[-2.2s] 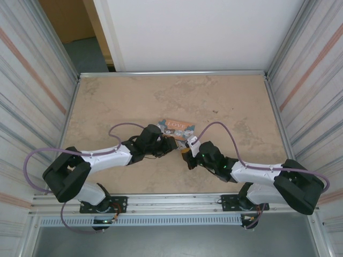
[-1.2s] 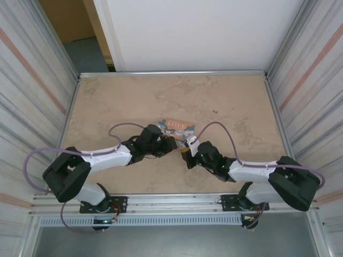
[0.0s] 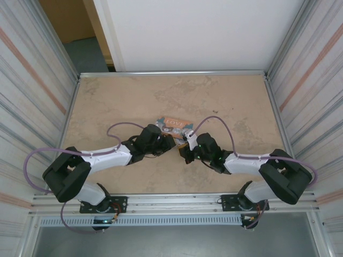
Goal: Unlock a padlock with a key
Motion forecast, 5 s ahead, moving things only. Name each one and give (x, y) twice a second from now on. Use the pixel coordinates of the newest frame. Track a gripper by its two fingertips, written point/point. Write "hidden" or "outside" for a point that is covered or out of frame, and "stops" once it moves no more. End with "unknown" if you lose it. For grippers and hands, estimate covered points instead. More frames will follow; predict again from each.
orange LOVE tin box: (174, 131) (174, 131) (174, 131) (174, 130) (175, 127) (175, 127) (175, 127) (176, 127) (177, 127) (178, 128) (182, 129)
small blue padlock: (175, 141) (175, 141) (176, 140) (176, 139) (178, 138) (179, 137) (179, 137) (179, 137) (179, 137) (180, 139) (183, 145)
robot's left gripper: (174, 145)/(176, 143) (173, 144)/(176, 143) (174, 144)/(176, 142) (174, 143)/(177, 141) (176, 141)/(179, 139) (177, 141)/(180, 139) (177, 140)/(179, 138) (177, 139)/(179, 138) (178, 140)/(180, 138) (180, 142)/(182, 140) (182, 148)/(185, 146)
robot's right gripper: (178, 148)/(178, 148) (177, 148)/(178, 148) (178, 147)/(178, 147) (178, 146)/(178, 146) (179, 145)/(179, 145) (181, 144)/(181, 144) (180, 144)/(180, 144) (179, 142)/(179, 142) (179, 142)/(179, 142) (181, 144)/(181, 144) (184, 150)/(184, 150)

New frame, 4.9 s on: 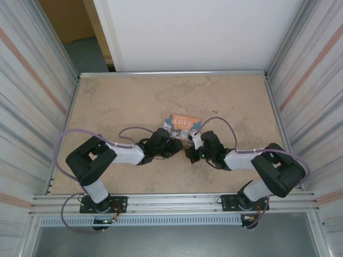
orange LOVE tin box: (182, 129) (182, 129) (181, 131) (180, 132) (179, 133) (179, 133) (179, 132) (179, 133) (178, 135) (176, 138) (177, 138)
small blue padlock: (183, 145) (183, 146) (181, 147) (179, 149) (177, 150) (177, 149) (177, 149) (177, 149) (175, 150) stops
robot's left gripper: (182, 148)/(185, 146) (180, 150)/(187, 146) (165, 152)/(172, 148) (169, 154)/(173, 149) (173, 154)/(176, 149) (176, 153)/(178, 149) (179, 149)/(180, 147) (179, 150)/(179, 149) (178, 150)/(178, 149) (173, 151)/(173, 150) (174, 150)/(174, 149)
robot's right gripper: (184, 150)/(184, 150) (184, 150)/(184, 150) (185, 150)/(185, 150) (181, 155)/(181, 155) (179, 155)/(179, 155) (179, 154)/(179, 154) (178, 154)/(178, 154) (180, 149)/(184, 151) (189, 145)/(200, 144) (192, 144)/(207, 137) (185, 159)/(194, 146)

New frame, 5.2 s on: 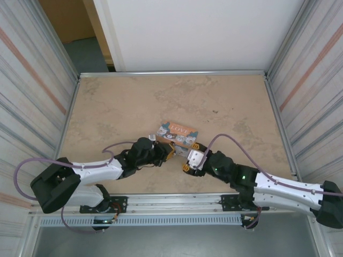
orange LOVE tin box: (177, 138) (177, 138) (178, 137) (178, 137) (178, 136) (178, 135) (177, 134) (177, 133) (178, 134) (181, 135) (184, 135)
small blue padlock: (173, 150) (174, 150) (175, 149) (175, 149) (175, 149) (174, 149) (174, 150) (175, 151) (179, 150) (184, 150) (187, 152)
small silver key: (175, 154) (176, 154) hidden hidden hidden hidden hidden hidden (183, 153) (188, 154) (190, 157)
robot's left gripper: (174, 150)/(175, 149) (176, 150)/(176, 149) (177, 150)/(177, 149) (177, 150)/(177, 149) (177, 151)/(177, 150) (177, 149)/(178, 148) (176, 150)/(177, 149) (177, 152)/(179, 148) (173, 150)/(178, 143) (161, 146)/(169, 141) (152, 141)/(160, 135)
robot's right gripper: (183, 163)/(191, 147) (181, 166)/(184, 151) (176, 160)/(178, 152) (176, 158)/(177, 154) (176, 155)/(176, 155) (177, 153)/(177, 153) (176, 154)/(176, 153) (177, 156)/(177, 156) (183, 154)/(183, 153) (190, 155)/(190, 155) (192, 159)/(193, 159)

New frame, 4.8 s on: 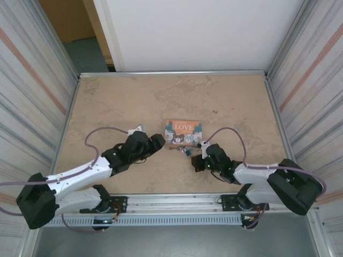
robot's left gripper: (156, 144)/(164, 138) (147, 139)/(156, 133) (154, 135)/(165, 129) (163, 134)/(174, 129) (162, 139)/(172, 134) (162, 146)/(173, 141) (158, 145)/(169, 141) (170, 133)/(174, 132) (173, 136)/(175, 135) stops
robot's right gripper: (191, 158)/(192, 158) (192, 158)/(198, 156) (195, 153)/(208, 151) (194, 152)/(206, 154) (189, 142)/(201, 143) (185, 133)/(197, 133) (190, 142)/(200, 142) (185, 148)/(193, 148) (182, 146)/(188, 145) (181, 148)/(185, 147) (181, 148)/(184, 147)

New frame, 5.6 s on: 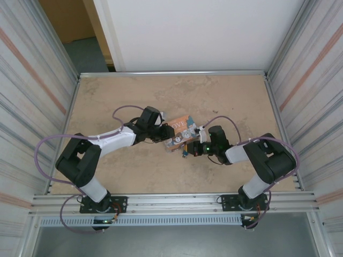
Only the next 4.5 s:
orange LOVE tin box: (178, 133) (177, 133) (177, 132) (173, 131) (168, 130) stops
small blue padlock: (185, 152) (185, 150) (185, 147) (191, 144) (199, 140) (205, 152) (207, 166) (205, 173) (201, 174) (199, 175)
small silver key: (184, 157) (183, 154) (182, 152) (188, 148) (196, 144) (204, 157) (207, 172) (205, 178) (202, 180) (199, 182)
robot's left gripper: (174, 135)/(176, 134) (174, 135)/(176, 134) (174, 135)/(176, 134) (170, 136)/(172, 135) (160, 131)/(162, 129) (150, 128)/(156, 125) (125, 137)/(137, 135) (106, 145)/(124, 142) (101, 146)/(120, 143) (101, 146)/(120, 143)
robot's right gripper: (185, 147)/(185, 147) (187, 147)/(187, 147) (187, 144)/(187, 144) (190, 138)/(190, 138) (201, 136)/(201, 136) (207, 147)/(207, 147) (207, 162)/(207, 162) (203, 169)/(203, 169) (200, 171)/(200, 171) (197, 172)/(197, 172)

